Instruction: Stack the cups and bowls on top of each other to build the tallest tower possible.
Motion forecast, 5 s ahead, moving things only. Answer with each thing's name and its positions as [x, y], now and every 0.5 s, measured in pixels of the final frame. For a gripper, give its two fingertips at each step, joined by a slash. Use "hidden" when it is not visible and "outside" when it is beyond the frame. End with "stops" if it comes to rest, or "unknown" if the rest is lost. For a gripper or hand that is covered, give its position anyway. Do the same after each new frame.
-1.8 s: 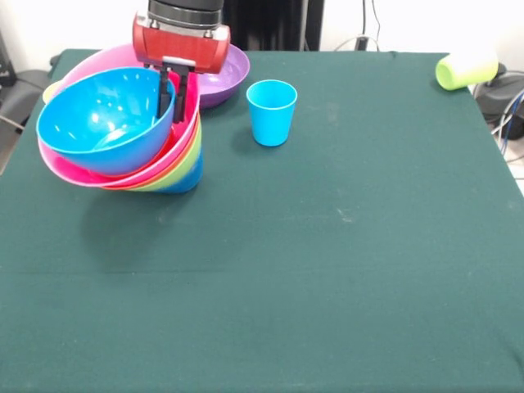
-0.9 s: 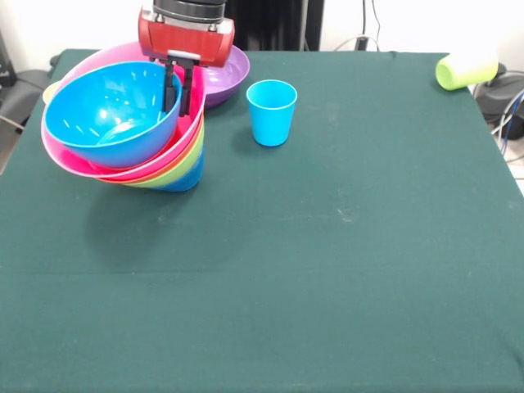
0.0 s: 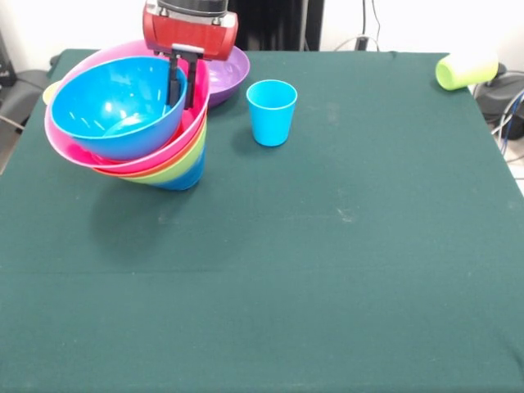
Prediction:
large light blue bowl: [119, 107] [120, 104] [121, 103] [123, 99] [126, 89] [124, 77] [127, 70] [147, 69] [177, 67] [183, 63] [176, 52]
large pink bowl: [128, 106] [129, 105] [129, 104] [132, 101] [135, 94] [135, 85] [137, 80] [149, 82] [168, 85] [171, 86] [163, 85]
red-orange bowl: [143, 126] [144, 124] [144, 123] [146, 120] [147, 113] [145, 105] [146, 101] [156, 103] [171, 107] [173, 108] [167, 107]
green bowl: [152, 139] [153, 138] [153, 137] [154, 135] [155, 131] [154, 125] [153, 120] [160, 120] [173, 124] [175, 124] [170, 124]
small dark blue bowl: [168, 160] [169, 159] [169, 159] [170, 159] [171, 157] [169, 155] [167, 151] [170, 151] [178, 156] [179, 156] [175, 157]
small orange bowl: [139, 128] [141, 124] [141, 124] [143, 119] [146, 112] hidden hidden hidden hidden hidden hidden
gripper: [183, 107]/[183, 107] [184, 104]/[184, 104] [185, 104]/[185, 104] [187, 100]/[187, 100] [193, 90]/[193, 90] [187, 79]/[187, 79] [174, 70]/[174, 70] [193, 69]/[193, 69] [226, 70]/[226, 70] [230, 61]/[230, 61] [217, 54]/[217, 54]

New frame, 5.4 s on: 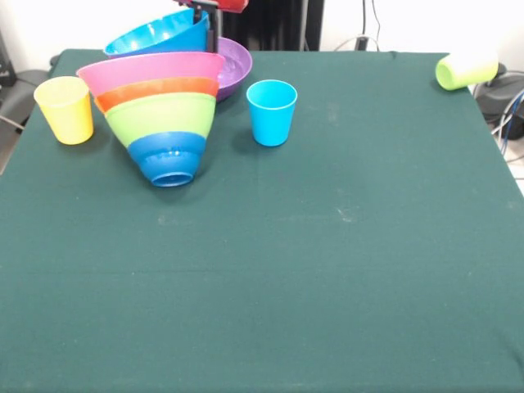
large light blue bowl: [161, 46] [162, 38] [166, 29] [167, 23] [169, 23] [170, 27] [170, 37] [169, 52] [167, 66] [172, 76] [175, 82]
large pink bowl: [154, 86] [152, 87] [155, 91] [165, 95] [170, 97] [177, 99] [180, 100] [184, 101] [188, 104] [184, 106] [185, 109]
red-orange bowl: [159, 107] [157, 109] [160, 111] [167, 114] [171, 116] [175, 118] [177, 121] [180, 127] [182, 131] [178, 133] [178, 135]
green bowl: [161, 124] [160, 125] [164, 128] [168, 131] [171, 133] [174, 135] [174, 138] [174, 144] [175, 149] [171, 152] [169, 154]
small dark blue bowl: [168, 157] [166, 159] [168, 162] [169, 166] [169, 168] [169, 169] [168, 171] [166, 178] [164, 182] [161, 187] [156, 189]
gripper: [209, 53]/[209, 53] [210, 46]/[210, 46] [218, 36]/[218, 36] [222, 26]/[222, 26] [223, 29]/[223, 29] [224, 36]/[224, 36] [223, 46]/[223, 46] [224, 59]/[224, 59] [221, 73]/[221, 73] [222, 89]/[222, 89] [219, 99]/[215, 98]

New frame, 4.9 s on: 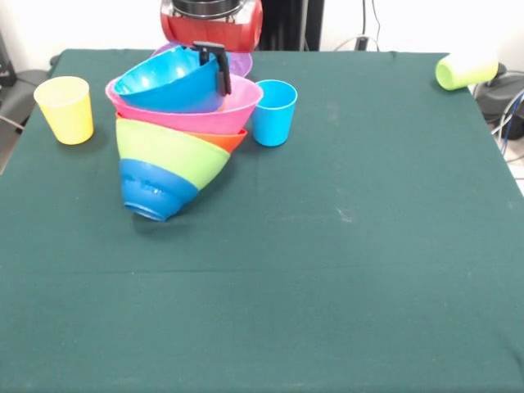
large light blue bowl: [173, 82] [196, 84] [195, 85] [190, 88] [140, 34] [42, 165] [1, 231] [1, 220] [0, 218] [0, 227] [0, 233]
large pink bowl: [183, 108] [195, 115] [192, 116] [192, 117] [197, 117] stops
green bowl: [169, 155] [165, 145] [162, 144] [161, 147] [158, 142] stops
small dark blue bowl: [157, 188] [150, 197] [149, 197] [151, 193] [142, 198] [148, 198] [154, 198] stops
small orange bowl: [191, 118] [204, 128] [202, 127] [201, 126] hidden hidden hidden hidden hidden hidden hidden
light blue cup: [272, 112] [283, 111] [283, 113] [282, 115] [286, 115] stops
gripper: [219, 97]/[218, 96] [223, 109]/[192, 104] [222, 111]/[191, 106] [216, 104]/[184, 99] [183, 32]/[148, 27] outside outside outside [102, 64]/[60, 55] [135, 99]/[97, 93] [138, 98]/[100, 92]

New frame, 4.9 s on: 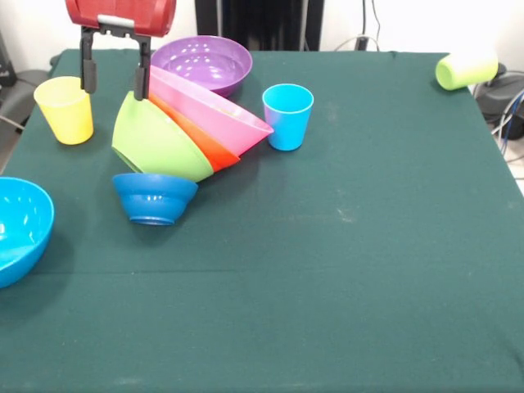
gripper: [137, 99]/[99, 93] [137, 94]/[98, 88] [143, 97]/[105, 91] [157, 91]/[119, 85] [171, 85]/[133, 80] [188, 89]/[150, 85] [201, 95]/[163, 92] [211, 101]/[174, 99] [224, 114]/[189, 112] [219, 133]/[186, 132] [214, 154]/[182, 153]

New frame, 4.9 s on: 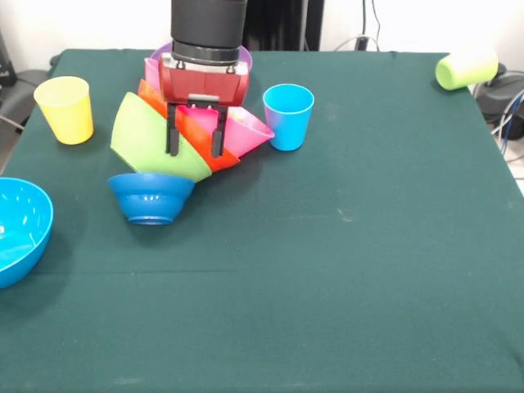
large pink bowl: [201, 113] [200, 106] [203, 104] [204, 103] [205, 103] [205, 103] [205, 104] [205, 104] [205, 105] [207, 107] [218, 111]
red-orange bowl: [180, 130] [176, 128] [174, 125] stops
green bowl: [156, 141] [156, 136] [151, 133] [147, 130] [146, 130] [145, 129] [145, 129] [145, 129] [144, 128] [141, 125] [137, 122]
small orange bowl: hidden [209, 117] [213, 113] [216, 112] [216, 112] [216, 112] [217, 113] [217, 113] [217, 113] [220, 117] [229, 124]
light blue cup: [288, 116] [289, 116] [294, 116] [297, 116] [298, 117] [298, 117] [299, 118] [299, 118] [299, 119] [302, 123] [318, 138]
gripper: [214, 156]/[182, 154] [202, 167]/[170, 165] [195, 170]/[163, 167] [193, 171]/[161, 169] [191, 171]/[160, 168] [188, 168]/[157, 165] [188, 168]/[157, 165] [188, 168]/[157, 165] [183, 169]/[152, 166] [170, 176]/[138, 172] [170, 176]/[138, 172]

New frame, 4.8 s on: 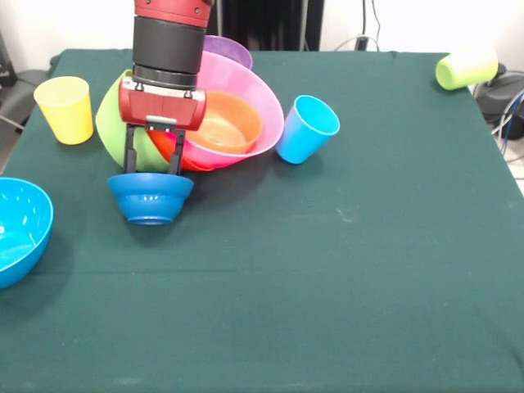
large pink bowl: [212, 110] [227, 112] [229, 112] [231, 113] [232, 114] [232, 114] [233, 114] [235, 114] stops
small orange bowl: [224, 123] [236, 125] [237, 123] [239, 124] [241, 124] stops
light blue cup: [308, 129] [335, 156] [337, 176] [330, 189] [328, 192] [330, 190] [331, 188] [333, 184] stops
gripper: [171, 178]/[139, 175] [170, 172]/[138, 168] [169, 171]/[138, 167] [167, 169]/[135, 165] [165, 168]/[133, 163] [165, 168]/[133, 163] [165, 167]/[133, 163] [164, 167]/[132, 163] stops

